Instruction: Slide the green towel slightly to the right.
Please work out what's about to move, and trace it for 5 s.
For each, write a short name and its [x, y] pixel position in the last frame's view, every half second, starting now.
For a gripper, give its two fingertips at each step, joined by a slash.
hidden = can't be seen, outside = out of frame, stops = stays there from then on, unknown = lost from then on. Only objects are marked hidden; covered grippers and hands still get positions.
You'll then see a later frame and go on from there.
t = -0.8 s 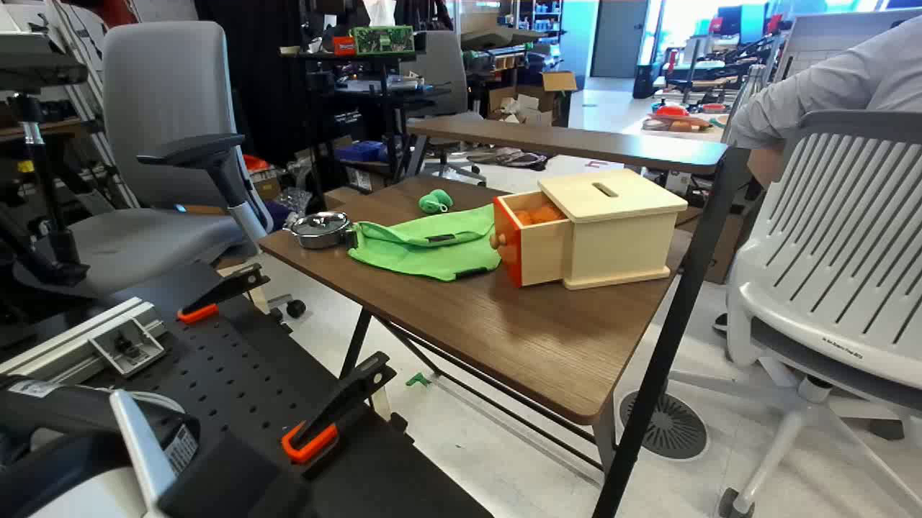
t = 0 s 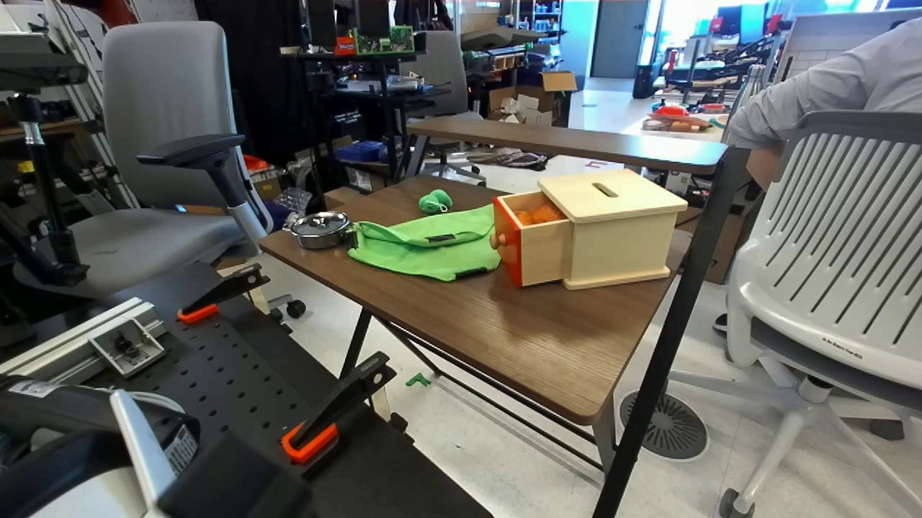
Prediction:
green towel: [428, 243] [428, 243] [428, 243] [428, 243] [428, 243] [428, 243] [426, 243] [422, 243] [417, 245] [414, 248] [418, 261]
black robot gripper: [383, 78]/[349, 75] [392, 107]/[359, 101] [405, 139]/[372, 130] [437, 190]/[406, 176] [447, 217]/[419, 200] [456, 242]/[431, 223] [451, 247]/[427, 227] [444, 249]/[419, 229] [420, 258]/[397, 236] [404, 274]/[381, 250] [409, 288]/[386, 261]

